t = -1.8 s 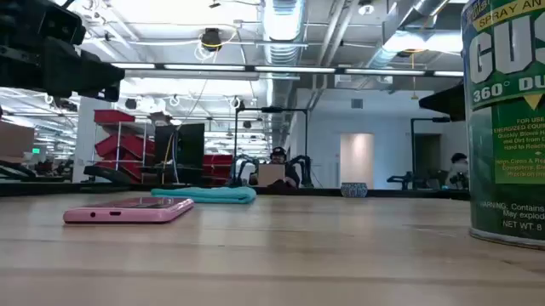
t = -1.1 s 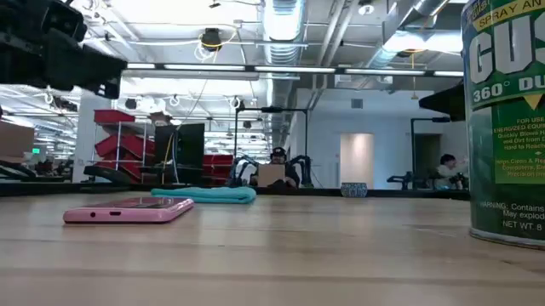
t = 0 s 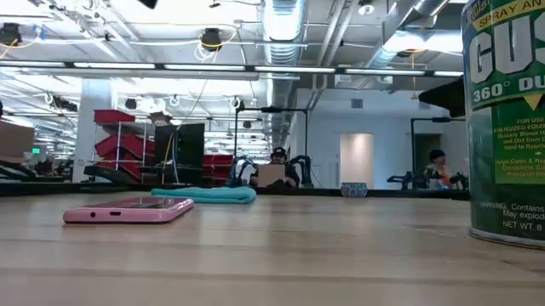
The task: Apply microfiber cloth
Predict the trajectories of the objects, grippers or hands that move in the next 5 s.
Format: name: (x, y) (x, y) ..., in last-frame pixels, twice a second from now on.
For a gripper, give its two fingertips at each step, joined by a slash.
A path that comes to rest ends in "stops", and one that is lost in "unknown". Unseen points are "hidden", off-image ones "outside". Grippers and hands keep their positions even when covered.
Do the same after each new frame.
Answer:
pink smartphone: (131, 210) (131, 210) (131, 210) (131, 210) (131, 210) (158, 210) (211, 209) (214, 207) stops
left gripper: (154, 8)/(152, 7) (150, 63)/(150, 61) (146, 118)/(148, 116) (142, 158)/(145, 155) (139, 178)/(144, 176) (161, 201)/(166, 198) (207, 186)/(208, 185) (231, 115)/(207, 122) (215, 54)/(197, 49) (193, 52)/(188, 39) (185, 74)/(184, 78)
right gripper: (419, 96)/(420, 99) (422, 89)/(423, 91) (426, 82)/(426, 84) (427, 77)/(428, 80) (427, 77)/(428, 80) (427, 77)/(428, 80) (427, 75)/(428, 77) (426, 63)/(426, 65) (410, 39)/(412, 41) (360, 43)/(363, 44) (323, 82)/(325, 82)

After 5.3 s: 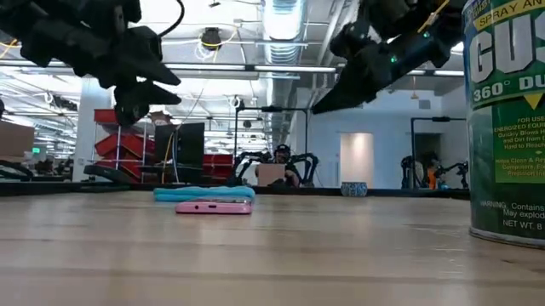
pink smartphone: (215, 206) (215, 206) (215, 206) (215, 206) (213, 205) (210, 205) (209, 205) (209, 205) (199, 205) (177, 204) (159, 203)
left gripper: (180, 82)/(181, 101) (166, 139)/(163, 140) (170, 156)/(165, 165) (175, 173)/(166, 190) (179, 178)/(169, 196) (184, 179)/(172, 198) (187, 180)/(175, 200) (188, 180)/(174, 200) (194, 174)/(179, 196) (184, 173)/(171, 194) (166, 152)/(152, 173)
right gripper: (312, 111)/(314, 110) (309, 119)/(312, 116) (295, 144)/(297, 142) (281, 168)/(283, 167) (269, 182)/(270, 180) (258, 193)/(257, 191) (248, 201)/(246, 197) (250, 203)/(248, 199) (244, 207)/(241, 203) (235, 207)/(231, 203) (232, 207)/(229, 203)

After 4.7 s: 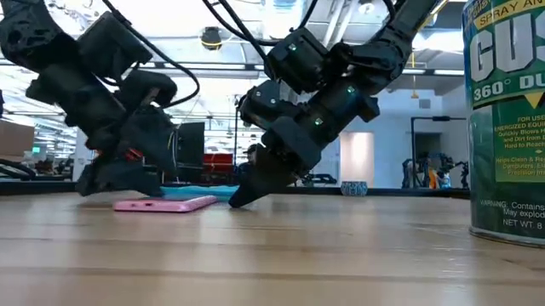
pink smartphone: (167, 203) (153, 202) (153, 202) (170, 203) (183, 204) (179, 204) (177, 204) (176, 204) (176, 204) (171, 204) (168, 203)
left gripper: (175, 176)/(163, 196) (159, 136)/(145, 157) (141, 190)/(123, 198) (159, 190)/(142, 199) (174, 190)/(158, 201) stops
right gripper: (232, 207)/(229, 203) (232, 207)/(229, 203) (226, 207)/(222, 203) (217, 201)/(214, 198) (213, 198)/(210, 195) (227, 205)/(224, 201) (230, 206)/(227, 203) (227, 205)/(223, 201) (227, 207)/(224, 204) (220, 207)/(216, 204) (208, 207)/(205, 204)

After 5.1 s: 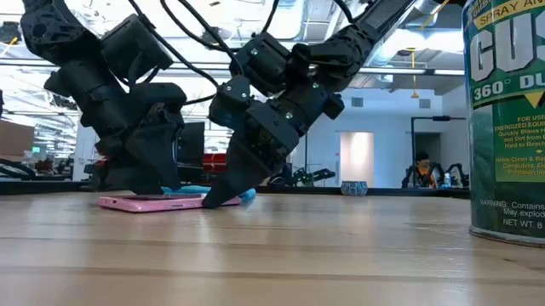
pink smartphone: (167, 202) (162, 178) (161, 169) (160, 159) (160, 139) (163, 113) (166, 91) (169, 68) (171, 59) (177, 58) (184, 59)
left gripper: (178, 190)/(162, 200) (183, 161)/(170, 172) (181, 157)/(169, 163) (178, 153)/(168, 155) (176, 138)/(167, 137) (175, 114)/(167, 114) (178, 93)/(170, 94) (179, 70)/(171, 72) (180, 62)/(172, 64) (186, 61)/(178, 63) (194, 62)/(186, 64)
right gripper: (206, 207)/(203, 204) (198, 207)/(194, 202) (203, 206)/(199, 202) (208, 205)/(205, 201) (224, 199)/(221, 196) (256, 167)/(256, 165) (299, 119)/(302, 117) (346, 85)/(349, 84) (387, 66)/(390, 66) outside outside

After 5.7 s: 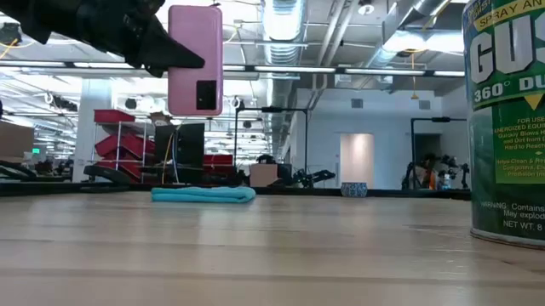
pink smartphone: (195, 60) (196, 59) (197, 58) (199, 60) (210, 65) (234, 67) (239, 54) (240, 37) (241, 30) (242, 27) (244, 23)
green air duster can: (521, 119) (519, 119) (506, 119) (482, 119) (468, 119) (460, 119) stops
left gripper: (204, 64)/(197, 65) (205, 62)/(197, 64) (206, 61)/(198, 63) (208, 63)/(200, 64) (220, 67)/(212, 68) (243, 69)/(235, 69) (248, 53)/(241, 54) (249, 33)/(242, 35) (250, 25)/(243, 28) (251, 21)/(243, 24) (252, 16)/(244, 20)
right gripper: outside outside outside outside (465, 67)/(468, 67) (447, 64)/(450, 64) (413, 50)/(417, 49) (376, 33)/(380, 32) (336, 22)/(340, 22) (296, 13)/(299, 13) (255, 3)/(258, 5)

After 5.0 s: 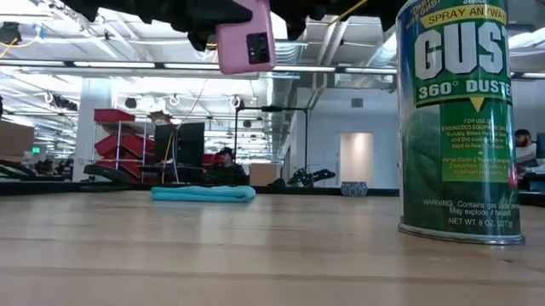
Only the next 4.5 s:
pink smartphone: (244, 23) (244, 25) (242, 21) (246, 9) (242, 3) (244, 9) (244, 13) (248, 20) (254, 35) (258, 49)
left gripper: (252, 16)/(244, 20) (252, 20)/(244, 23) (250, 14)/(243, 17) (250, 3)/(244, 6) outside outside (244, 0)/(237, 3) (247, 9)/(240, 11) (254, 26)/(247, 28) (260, 40)/(253, 41)
right gripper: (255, 3)/(258, 5) (254, 3)/(256, 4) (255, 1)/(258, 2) outside outside outside outside (292, 2)/(295, 2) (323, 5)/(326, 4) outside

